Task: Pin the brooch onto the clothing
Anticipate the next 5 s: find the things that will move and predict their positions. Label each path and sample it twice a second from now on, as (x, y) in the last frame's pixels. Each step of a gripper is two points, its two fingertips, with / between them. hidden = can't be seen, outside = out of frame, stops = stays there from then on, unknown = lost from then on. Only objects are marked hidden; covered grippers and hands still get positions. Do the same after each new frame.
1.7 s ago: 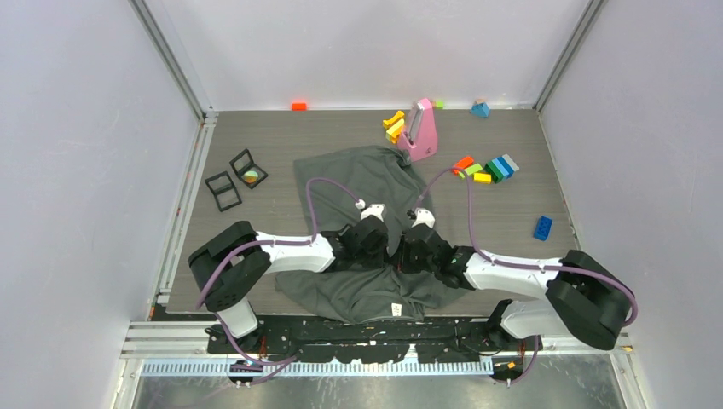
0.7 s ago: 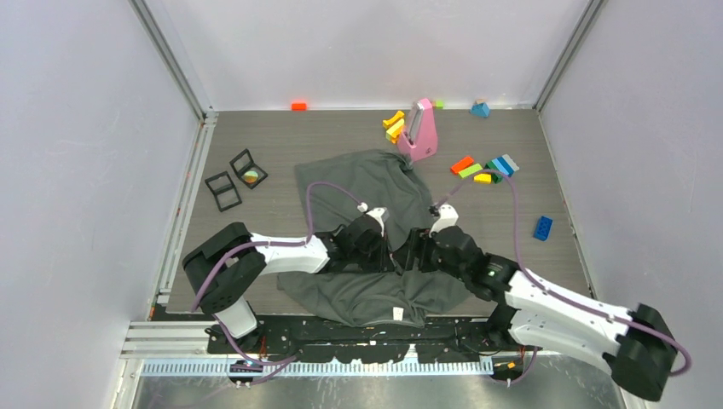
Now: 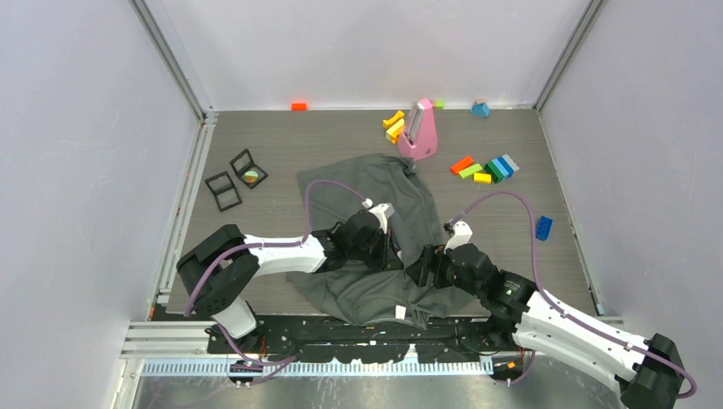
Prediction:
dark grey shirt: (373, 242) (374, 243) (375, 244) (375, 244) (377, 246) (379, 248) (379, 249) (379, 254) (384, 268) (381, 275) (379, 278)
white round brooch: (399, 255) (399, 260) (400, 264) (398, 268) (396, 274) (400, 277) (403, 272) (400, 266) (384, 276) stops
robot's left gripper: (401, 265)/(401, 265) (402, 266)/(403, 266) (401, 272)/(402, 272) (399, 275)/(399, 275) (396, 280)/(397, 280) (400, 288)/(400, 288) (402, 279)/(403, 280) (399, 273)/(399, 273) (380, 286)/(380, 286) (376, 290)/(376, 290) (376, 290)/(376, 291)
robot's right gripper: (408, 271)/(429, 268) (409, 268)/(414, 268) (411, 270)/(411, 270) (407, 273)/(407, 273) (404, 279)/(405, 279) (405, 285)/(405, 285) (411, 275)/(422, 278) (411, 267)/(430, 264) (398, 277)/(403, 262) (389, 284)/(392, 273) (384, 292)/(386, 282)

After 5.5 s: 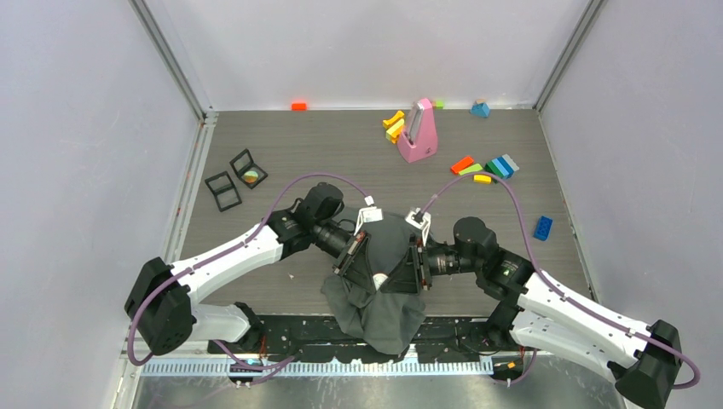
white round brooch: (380, 279) (379, 276) (378, 274) (380, 270) (381, 267) (383, 263) (381, 268) (379, 274) stops
robot's left gripper: (376, 290)/(376, 290) (376, 288)/(376, 288) (376, 285)/(376, 285) (377, 281)/(377, 281) (378, 278)/(379, 278) (380, 275)/(380, 275) (377, 278)/(378, 279) (368, 274)/(377, 282) (298, 203)/(328, 199) (256, 192)/(282, 183) (246, 180)/(269, 171)
robot's right gripper: (381, 288)/(384, 282) (379, 282)/(381, 280) (380, 277)/(381, 276) (380, 272)/(382, 271) (382, 268)/(384, 267) (385, 266)/(387, 265) (389, 261)/(396, 257) (394, 257)/(411, 251) (420, 246)/(443, 243) (420, 243)/(444, 240) (415, 246)/(438, 243)

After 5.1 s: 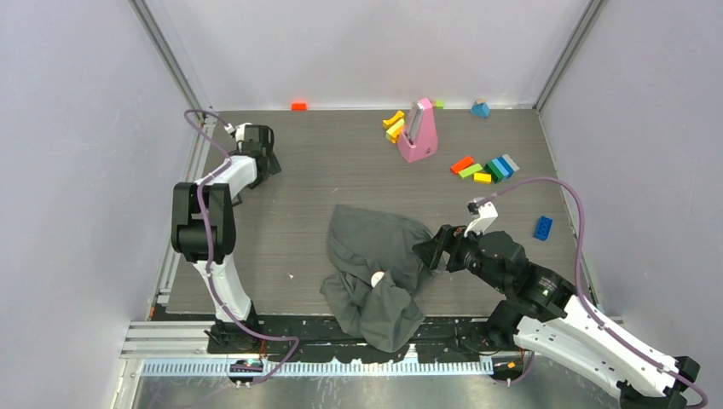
colourful round brooch with white back: hidden hidden (251, 175) (251, 176) (256, 181) (267, 189) hidden (354, 242) stops
robot's left gripper: (246, 181)/(268, 171) (237, 182)/(256, 174) (241, 179)/(258, 172) (243, 178)/(255, 173) (243, 180)/(255, 174) (282, 193)/(294, 188) (329, 236)/(342, 238) (347, 238)/(358, 246) (351, 242)/(361, 251) stops
robot's right gripper: (414, 247)/(438, 243) (413, 246)/(437, 243) (410, 248)/(434, 244) (410, 247)/(433, 243) (409, 248)/(432, 243) (406, 247)/(430, 243) (403, 244)/(421, 248) (380, 247)/(392, 252) (366, 245)/(373, 248) (363, 248)/(368, 250) (361, 249)/(363, 249)

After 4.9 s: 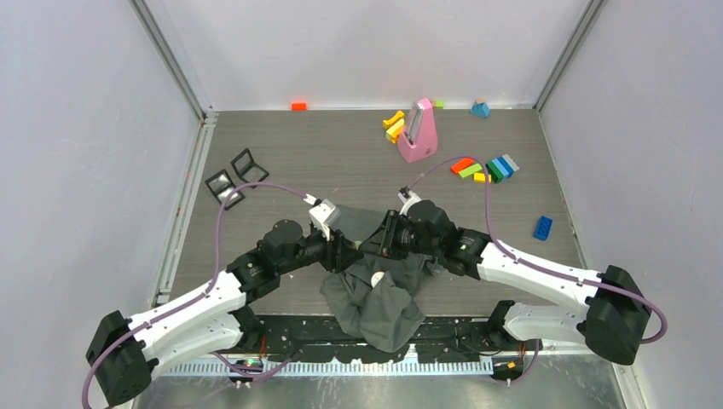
colourful round brooch with white back: (357, 244) (361, 244) (372, 241) (368, 243) (366, 243) hidden (364, 231) (369, 252) (369, 244) (368, 231) (369, 225)
robot's left gripper: (353, 244)/(362, 252) (341, 237)/(363, 251) (338, 235)/(361, 228) (349, 239)/(368, 229) (360, 236)/(370, 230) (369, 232)/(370, 231) (363, 230)/(363, 230) (369, 250)/(369, 251) (363, 239)/(363, 239) (363, 228)/(363, 228) (361, 226)/(366, 229)
robot's right gripper: (360, 248)/(364, 249) (369, 246)/(369, 246) (378, 242)/(378, 242) (372, 243)/(372, 243) (373, 238)/(373, 238) (368, 241)/(378, 232) (399, 222)/(426, 209) (380, 256)/(388, 250) (376, 248)/(381, 245) (374, 234)/(375, 233) (375, 230)/(375, 230)

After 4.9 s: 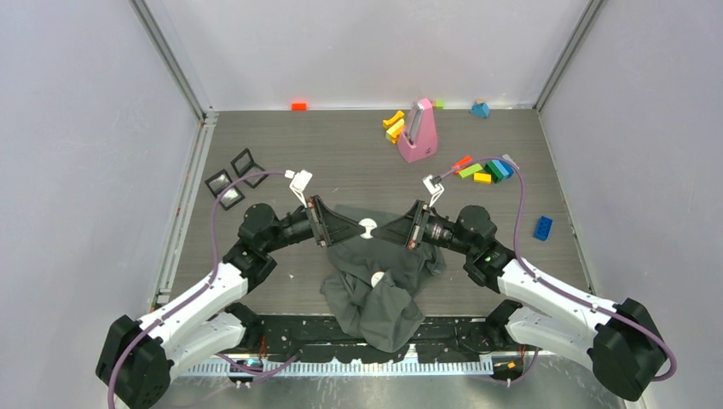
colourful round brooch with white back: (367, 228) (373, 218) (375, 214) (375, 214) (375, 215) (373, 223) (369, 235) stops
robot's left gripper: (362, 225)/(365, 227) (367, 232)/(371, 233) (368, 223)/(372, 223) (371, 219)/(374, 220) (373, 217)/(373, 217) (365, 213)/(365, 213) (366, 237)/(366, 237) stops
robot's right gripper: (373, 231)/(373, 231) (381, 219)/(381, 219) (381, 219)/(381, 219) (380, 220)/(380, 220) (380, 220)/(380, 220) (386, 224)/(392, 223) (378, 231)/(382, 228) (371, 232)/(372, 231) (372, 236)/(373, 235) (370, 237)/(370, 237) (365, 236)/(366, 236)

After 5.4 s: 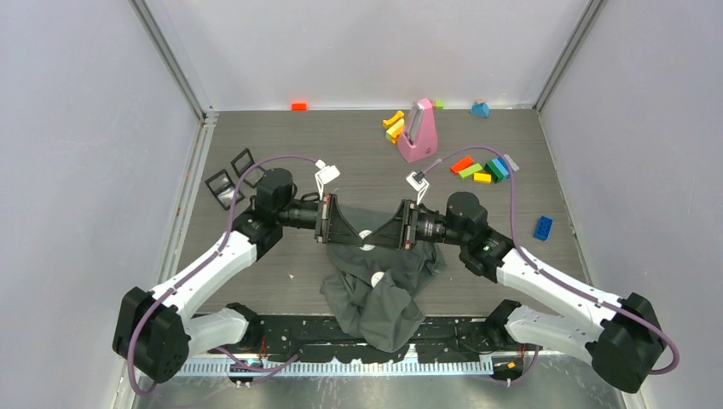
colourful round brooch with white back: (366, 240) (358, 256) (350, 287) (355, 299) (359, 297) (359, 294) (359, 292) (359, 292) (362, 291) (367, 291) (369, 289)
robot's left gripper: (364, 242)/(364, 242) (354, 260)/(355, 260) (345, 291)/(346, 292) (352, 301)/(353, 302) (359, 299)/(360, 300) (360, 294)/(361, 295) (358, 293)/(358, 293) (357, 294)/(358, 294) (362, 293)/(363, 294) (369, 294)/(370, 294) (370, 293)/(371, 294)
robot's right gripper: (365, 240)/(368, 239) (387, 253)/(396, 250) (385, 305)/(393, 301) (382, 304)/(390, 300) (378, 299)/(383, 296) (371, 299)/(382, 294) (375, 295)/(382, 292) (381, 291)/(382, 291) stops

